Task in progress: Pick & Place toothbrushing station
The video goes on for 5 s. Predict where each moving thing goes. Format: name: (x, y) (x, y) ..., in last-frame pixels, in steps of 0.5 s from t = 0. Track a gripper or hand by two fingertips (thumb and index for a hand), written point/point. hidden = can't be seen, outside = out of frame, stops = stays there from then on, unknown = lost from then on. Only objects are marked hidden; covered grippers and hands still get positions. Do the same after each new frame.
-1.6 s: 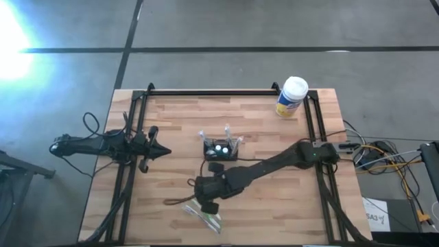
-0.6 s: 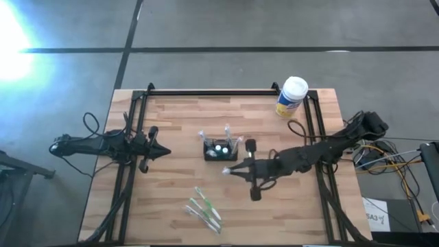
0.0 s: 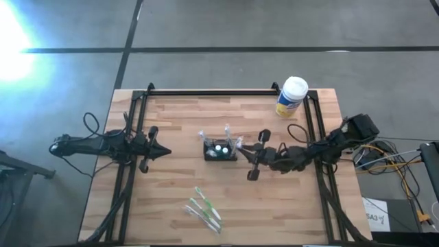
robot's right gripper: (237, 146)/(237, 146) (231, 140)/(231, 140) (229, 144)/(229, 144) (228, 146)/(229, 145) (228, 147)/(232, 140) (228, 157)/(231, 150) (211, 192)/(212, 186) (204, 200)/(206, 193) (204, 201)/(206, 193) (205, 201)/(207, 195) (203, 197)/(203, 196)

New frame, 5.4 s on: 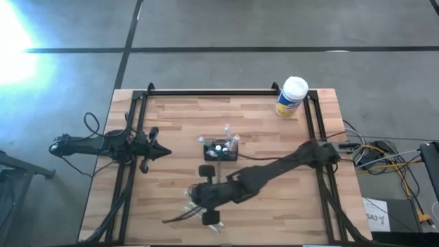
green and white toothbrush: (202, 193) (201, 183) (200, 172) (199, 161) (197, 158) (197, 158) (197, 160) (188, 158) (188, 155) (196, 150) (205, 146)
human hand: outside outside outside (29, 221)/(36, 226) (54, 114)/(59, 119) (93, 55)/(98, 61) (109, 36)/(113, 41) outside outside outside outside
robot's left gripper: (171, 153)/(171, 153) (170, 160)/(169, 162) (180, 160)/(175, 171) (186, 155)/(183, 166) (195, 150)/(194, 161) (200, 151)/(199, 162) (198, 159)/(198, 161) (192, 158)/(191, 159) (186, 151)/(186, 152) (201, 141)/(201, 142) (208, 145)/(208, 146)
robot's right gripper: (192, 196)/(192, 196) (195, 183)/(195, 183) (196, 168)/(196, 168) (194, 159)/(194, 159) (193, 156)/(193, 156) (193, 156)/(193, 156) (193, 156)/(193, 156) (199, 158)/(199, 158) (218, 173)/(218, 173) (227, 183)/(227, 183) (227, 183)/(227, 183)

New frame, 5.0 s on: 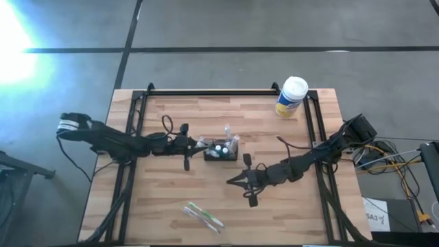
green and white toothbrush: (205, 146) (208, 148) (209, 150) (211, 158) (213, 156) stops
robot's left gripper: (208, 145)/(208, 146) (213, 147)/(213, 148) (213, 146)/(213, 148) (213, 147)/(213, 155) (211, 141)/(212, 154) (208, 140)/(207, 153) (204, 151)/(202, 163) (203, 165)/(202, 169) (217, 166)/(214, 174) (220, 153)/(218, 164) (219, 148)/(219, 159)

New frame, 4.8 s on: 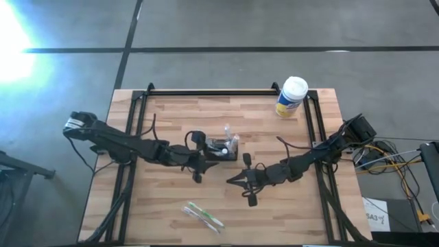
green and white toothbrush: (215, 152) (213, 156) (212, 153) (213, 153) (209, 151) stops
robot's left gripper: (219, 150)/(219, 161) (219, 152)/(218, 163) (219, 158)/(218, 163) (219, 158)/(219, 159) (210, 149)/(210, 149) (205, 150)/(205, 150) (201, 142)/(202, 152) (172, 146)/(171, 153) (167, 156)/(167, 156) (167, 156)/(167, 156) (167, 160)/(167, 160)
robot's right gripper: (227, 182)/(227, 182) (227, 182)/(227, 182) (227, 182)/(227, 181) (227, 182)/(227, 181) (227, 182)/(227, 182) (227, 182)/(227, 181) (227, 182)/(227, 181) (226, 182)/(226, 182) (223, 186)/(223, 186) (212, 196)/(212, 195) (194, 208)/(194, 207)

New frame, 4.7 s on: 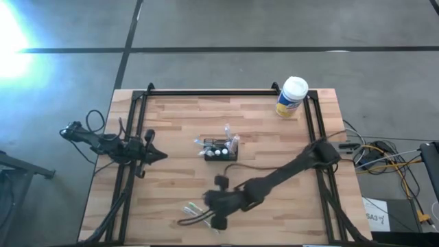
green and white toothbrush: (206, 214) (206, 214) (206, 214) (205, 207) (190, 193) (187, 175) (186, 159) (185, 158) (184, 156) stops
robot's left gripper: (167, 156)/(167, 157) (167, 161)/(167, 161) (167, 162)/(167, 162) (167, 161)/(167, 162) (167, 160)/(166, 161) (168, 158)/(166, 164) (172, 151)/(170, 162) (176, 149)/(174, 163) (181, 146)/(180, 159) (183, 146)/(181, 160) (183, 145)/(183, 154)
robot's right gripper: (206, 203)/(206, 202) (193, 207)/(195, 202) (196, 210)/(198, 203) (196, 202)/(197, 201) (181, 191)/(181, 190) (175, 180)/(175, 180) (178, 160)/(178, 159) (174, 155)/(174, 155) (173, 151)/(173, 151) stops

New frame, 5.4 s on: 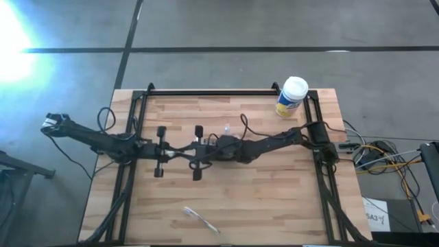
green and white toothbrush: (182, 154) (171, 143) (176, 127) (195, 133) (204, 137) (207, 140) (207, 142) (208, 142) (209, 143) (208, 142) (206, 141)
human hand: outside outside outside outside outside outside outside outside (64, 60)/(71, 64) (44, 76)/(52, 79) (3, 97)/(12, 101)
robot's left gripper: (182, 152)/(182, 153) (173, 141)/(173, 142) (181, 125)/(182, 126) (199, 129)/(199, 131) (210, 135)/(210, 136) (212, 136)/(212, 139) (209, 131)/(209, 136) (212, 132)/(212, 132) (216, 136)/(216, 136) (215, 132)/(214, 137) (196, 117)/(195, 132)
robot's right gripper: (174, 150)/(174, 149) (197, 150)/(197, 146) (220, 162)/(220, 162) (227, 162)/(227, 161) stops

